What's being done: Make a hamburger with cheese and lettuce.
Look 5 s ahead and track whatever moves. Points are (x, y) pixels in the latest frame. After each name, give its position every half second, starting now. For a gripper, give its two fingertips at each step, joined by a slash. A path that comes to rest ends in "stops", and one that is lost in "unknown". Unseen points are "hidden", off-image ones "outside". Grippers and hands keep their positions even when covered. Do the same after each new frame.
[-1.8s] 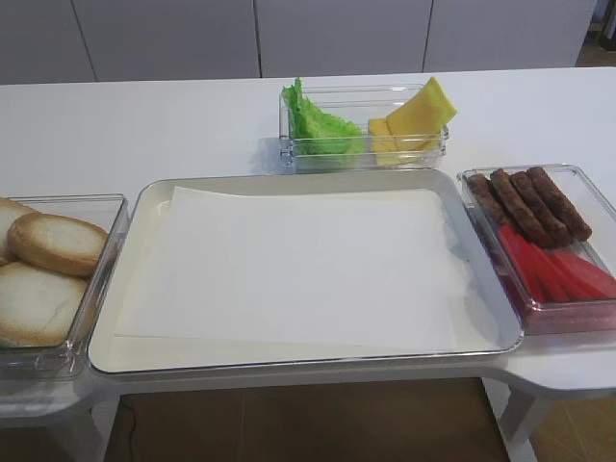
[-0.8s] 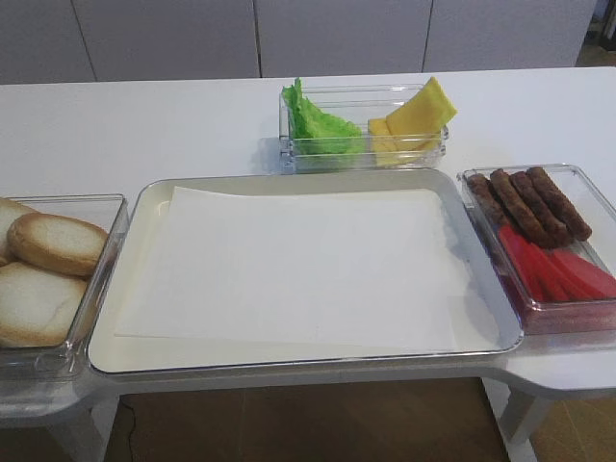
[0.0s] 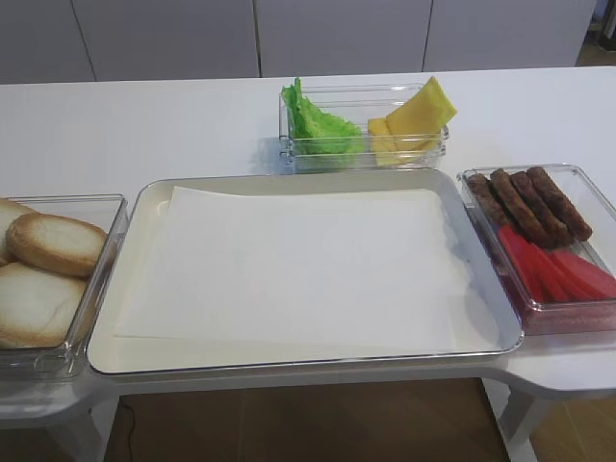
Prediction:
robot's left gripper: outside outside outside/(7, 218) outside/(9, 224) outside/(6, 225) outside/(5, 227) outside/(1, 217) outside outside outside outside

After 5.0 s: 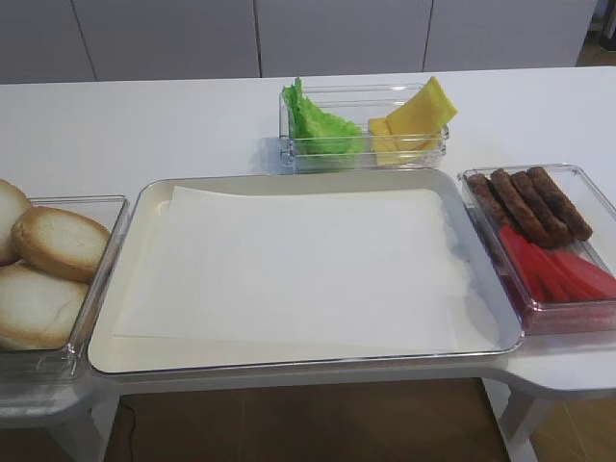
bun half with pale cut face: (0, 220) (0, 189) (6, 136) (176, 168) (300, 220) (308, 233) (311, 242) (310, 248) stops
robot's left gripper: outside outside outside (124, 134)/(135, 128) (267, 217)/(277, 211) (277, 224)/(286, 219) (277, 241)/(286, 236) (271, 244)/(294, 231) (260, 226)/(294, 209) (205, 197)/(244, 189) (93, 161)/(140, 164)

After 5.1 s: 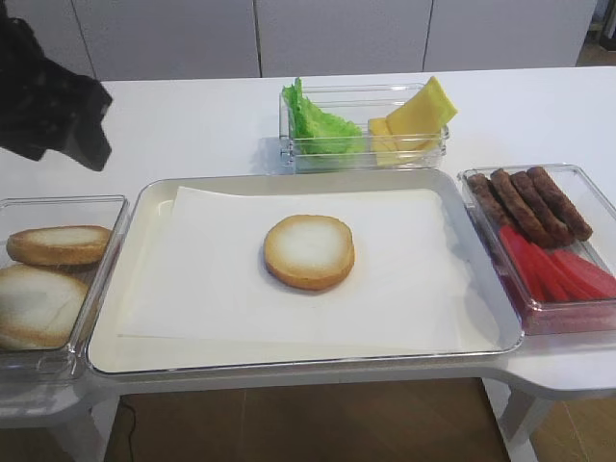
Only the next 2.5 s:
robot's left gripper: (51, 154)/(102, 161) outside outside outside outside outside

